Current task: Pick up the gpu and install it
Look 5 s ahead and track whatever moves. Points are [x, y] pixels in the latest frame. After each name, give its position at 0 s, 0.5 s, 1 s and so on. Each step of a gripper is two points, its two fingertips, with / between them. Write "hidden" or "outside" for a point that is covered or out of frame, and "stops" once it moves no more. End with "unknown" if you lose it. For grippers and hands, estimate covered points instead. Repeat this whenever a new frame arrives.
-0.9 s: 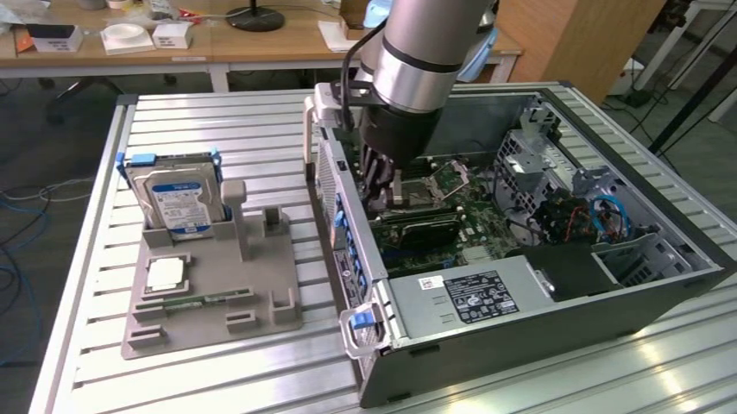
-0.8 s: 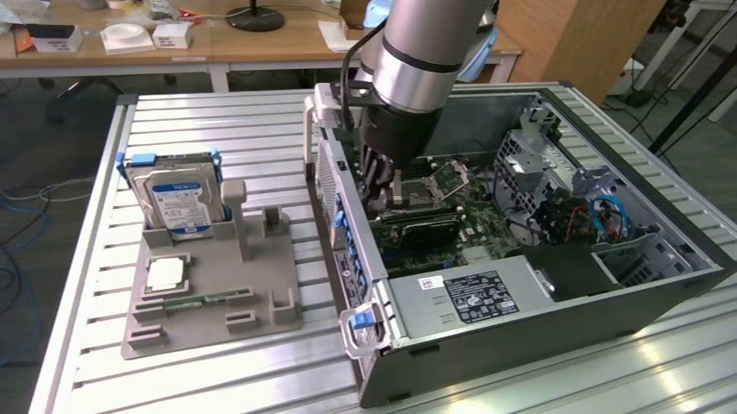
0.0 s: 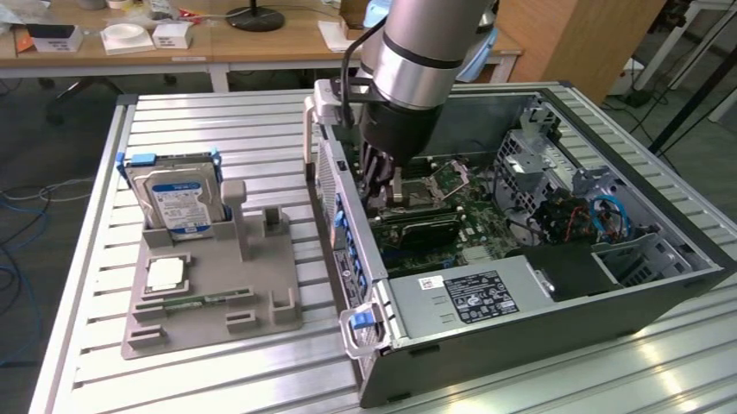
gripper: [366, 215]/[366, 215] [365, 215]/[366, 216] [364, 215]/[364, 215] [364, 214]/[364, 215] [364, 215]/[364, 216] [363, 218]/[363, 218] [363, 218]/[363, 218] [363, 215]/[363, 216] [366, 215]/[366, 215] [373, 212]/[373, 213] [380, 211]/[381, 212]

